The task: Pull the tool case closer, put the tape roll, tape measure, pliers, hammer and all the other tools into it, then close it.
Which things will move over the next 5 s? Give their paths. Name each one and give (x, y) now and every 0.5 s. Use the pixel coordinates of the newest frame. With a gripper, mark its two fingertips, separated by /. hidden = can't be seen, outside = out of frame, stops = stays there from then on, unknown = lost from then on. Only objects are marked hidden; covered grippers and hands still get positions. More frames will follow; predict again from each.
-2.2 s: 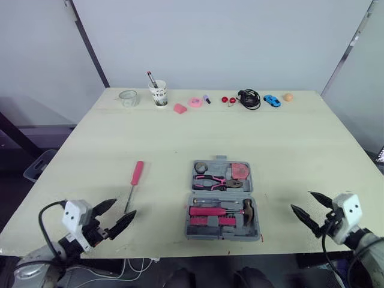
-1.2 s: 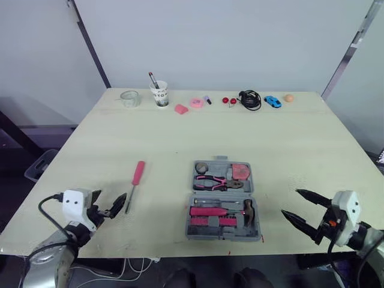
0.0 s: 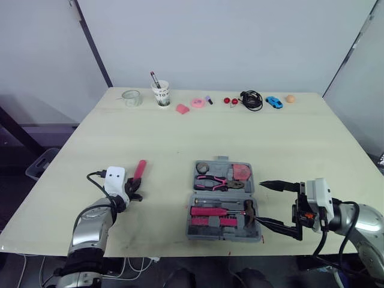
pink-handled screwdriver: (136, 183) (144, 202) (154, 208) (157, 212) (157, 212) (157, 212) (159, 212) (159, 212) (159, 212) (157, 211) (149, 204)
left gripper: (131, 178)/(141, 178) (141, 197)/(151, 198) (150, 202)/(162, 202) (147, 197)/(169, 201) (148, 180)/(162, 197) (151, 184)/(148, 208) (136, 193)/(165, 197) (142, 204)/(168, 209) (148, 206)/(169, 210) (152, 204)/(162, 205) (142, 198)/(152, 196)
right gripper: (259, 184)/(253, 217) (260, 188)/(256, 221) (259, 186)/(255, 219) (258, 186)/(253, 219) (258, 189)/(255, 223) (259, 191)/(257, 226) (258, 188)/(255, 222) stops

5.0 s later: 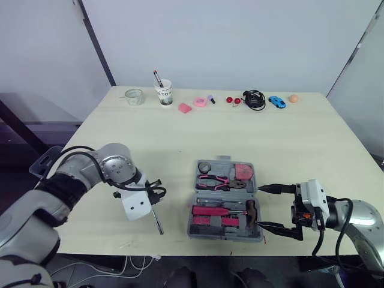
pink-handled screwdriver: (149, 204) (148, 195) (150, 195) (152, 199) (154, 204) (156, 204) (156, 203) (154, 200) (175, 193) (209, 213) (215, 225)
left gripper: (142, 197)/(151, 195) (151, 188)/(156, 193) (152, 185)/(160, 191) (149, 186)/(164, 190) (146, 187)/(168, 189) (147, 194)/(168, 197) (151, 196)/(162, 197) (151, 194)/(161, 196) (176, 187)/(183, 194) (208, 209)/(210, 219) (215, 220)/(216, 230)
right gripper: (257, 188)/(254, 222) (255, 190)/(253, 224) (254, 190)/(252, 224) (254, 189)/(251, 223) (254, 188)/(251, 222) (254, 187)/(251, 221) (254, 187)/(251, 221) (254, 187)/(251, 221) (260, 191)/(257, 225) (269, 196)/(266, 229) (273, 202)/(269, 234)

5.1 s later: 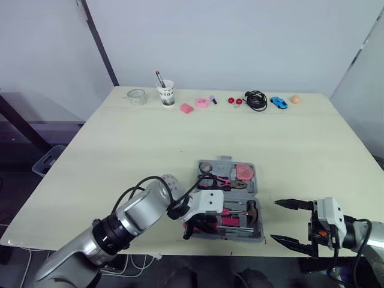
pink-handled screwdriver: (216, 227) (219, 227) (222, 227) (224, 227) (224, 229) stops
left gripper: (216, 221)/(217, 232) (220, 222)/(220, 232) (223, 222)/(223, 232) (226, 223)/(225, 232) (230, 222)/(226, 238) (234, 220)/(226, 241) (232, 220)/(229, 232) (229, 222)/(229, 225) (225, 222)/(226, 225) (217, 201)/(218, 203) (174, 186)/(179, 191)
right gripper: (274, 202)/(270, 235) (273, 203)/(269, 236) (273, 205)/(269, 238) (273, 205)/(268, 239) (273, 206)/(268, 239) (273, 205)/(268, 238) (273, 203)/(268, 237) (274, 202)/(268, 235) (274, 201)/(268, 233) (279, 193)/(270, 221) (303, 192)/(287, 210)

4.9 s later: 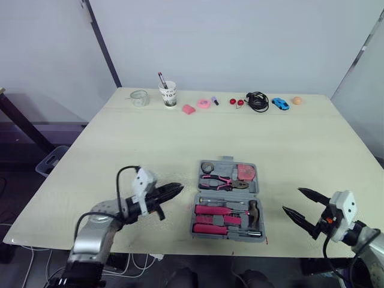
pink-handled screwdriver: (224, 230) (224, 230) (224, 230) (224, 230) (224, 230) (224, 230) (224, 230) (224, 232) (225, 235) (226, 241) (226, 245)
grey tool case: (228, 201) (228, 201) (228, 201) (228, 201) (228, 201) (228, 201) (228, 201) (228, 201) (229, 204) (228, 209) (228, 212)
left gripper: (181, 184)/(184, 187) (145, 198)/(158, 207) (135, 198)/(151, 213) (163, 191)/(169, 198) (181, 195)/(182, 196) (188, 196)/(188, 198) (193, 194)/(193, 196) (197, 192)/(197, 194) (200, 193)/(200, 195) (199, 199)/(199, 201) (198, 203)/(198, 205)
right gripper: (298, 188)/(282, 206) (323, 208)/(306, 225) (327, 211)/(311, 227) (293, 198)/(287, 206) (268, 196)/(268, 198) (260, 196)/(260, 198) (258, 197)/(258, 199) (256, 196)/(256, 198) (254, 198)/(254, 199) (254, 201)/(254, 203) (254, 204)/(254, 205)

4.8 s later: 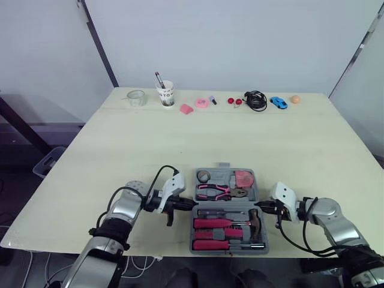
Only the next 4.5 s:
grey tool case: (228, 212) (228, 212) (230, 214) (229, 213) (228, 213) (227, 213) (227, 213) (227, 210) (228, 217) (229, 226)
left gripper: (198, 203)/(198, 205) (198, 203)/(198, 205) (200, 205)/(200, 206) (204, 212)/(204, 214) (209, 220)/(209, 222) (214, 228)/(214, 230) (219, 235)/(219, 237) (219, 235)/(219, 237) (195, 235)/(195, 238) (161, 218)/(165, 227)
right gripper: (254, 203)/(254, 205) (254, 204)/(254, 206) (256, 205)/(256, 207) (259, 194)/(255, 199) (262, 184)/(255, 191) (265, 173)/(255, 182) (245, 179)/(242, 179) (239, 172)/(237, 173) (243, 179)/(243, 185) (265, 193)/(262, 208)

